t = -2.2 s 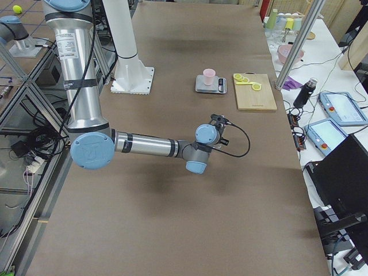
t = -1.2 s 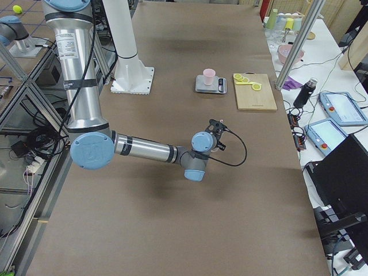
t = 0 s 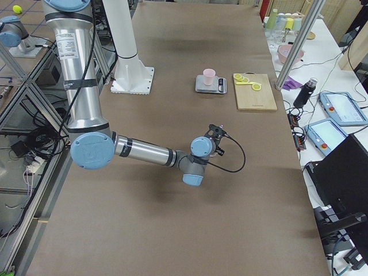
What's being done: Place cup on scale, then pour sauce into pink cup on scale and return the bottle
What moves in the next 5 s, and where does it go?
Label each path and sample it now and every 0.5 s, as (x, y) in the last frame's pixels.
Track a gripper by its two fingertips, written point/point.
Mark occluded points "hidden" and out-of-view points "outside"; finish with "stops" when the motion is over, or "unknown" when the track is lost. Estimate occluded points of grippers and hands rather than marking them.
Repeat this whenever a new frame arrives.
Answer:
robot gripper: (211, 140)/(221, 144) (210, 140)/(222, 144) (208, 141)/(221, 145) (206, 141)/(220, 147) (203, 142)/(219, 148) (200, 149)/(216, 155) (197, 156)/(212, 163) (203, 166)/(215, 173) (218, 179)/(225, 186) (225, 191)/(230, 198) (233, 203)/(235, 210)

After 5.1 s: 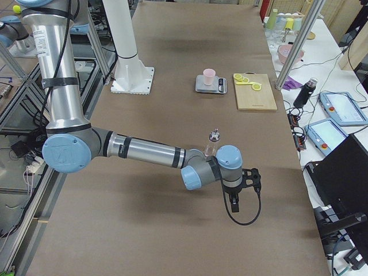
robot gripper: (234, 205)/(235, 212) (231, 195)/(229, 202) (227, 199)/(225, 205) (222, 204)/(221, 210) (219, 206)/(218, 213) (219, 199)/(219, 205) (219, 193)/(219, 199) (219, 192)/(218, 198) stops

